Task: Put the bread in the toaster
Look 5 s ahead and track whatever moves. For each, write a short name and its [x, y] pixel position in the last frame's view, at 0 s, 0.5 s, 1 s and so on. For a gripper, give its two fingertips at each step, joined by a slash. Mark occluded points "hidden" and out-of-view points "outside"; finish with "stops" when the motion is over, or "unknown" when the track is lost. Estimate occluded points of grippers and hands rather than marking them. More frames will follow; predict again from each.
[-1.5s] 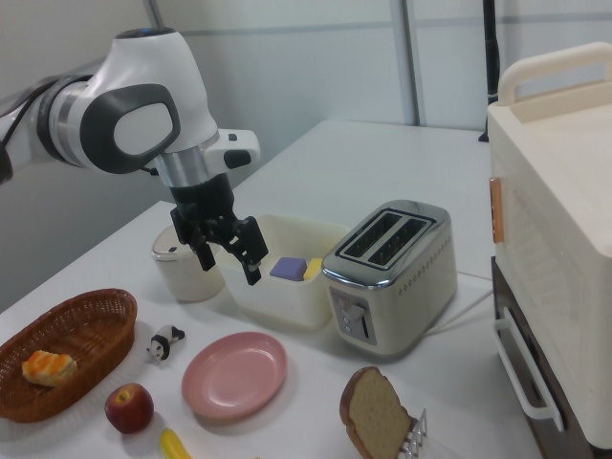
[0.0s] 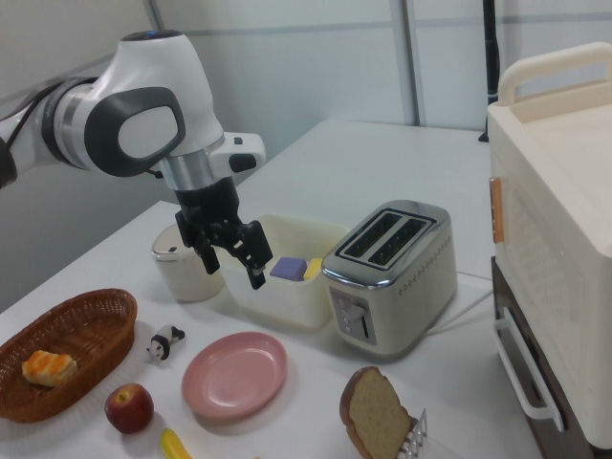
slice of bread: [377, 418] [377, 418] [377, 418] [377, 418] [377, 418] [381, 408] [390, 383] [400, 358] [406, 293] [410, 217] [405, 227]
gripper: [259, 285]/[217, 271] [259, 285]/[217, 271] [259, 285]/[218, 272] [265, 294]/[224, 281] [305, 304]/[259, 293] [362, 356]/[314, 347] [375, 390]/[336, 385] [383, 372]/[376, 372] [380, 265]/[375, 265] [389, 208]/[384, 206] [361, 217]/[357, 215]

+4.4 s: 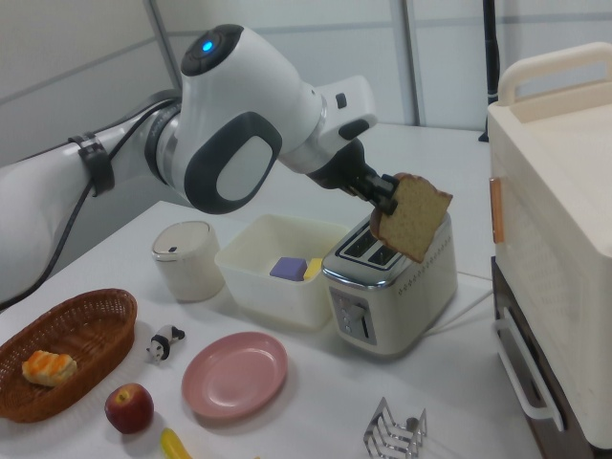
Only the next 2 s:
slice of bread: [410, 216] [405, 225] [401, 235] [396, 244] [396, 244]
gripper: [392, 208]/[387, 207] [362, 214]/[359, 212] [359, 224]/[353, 221] [374, 225]/[340, 206] [313, 261]/[277, 240]

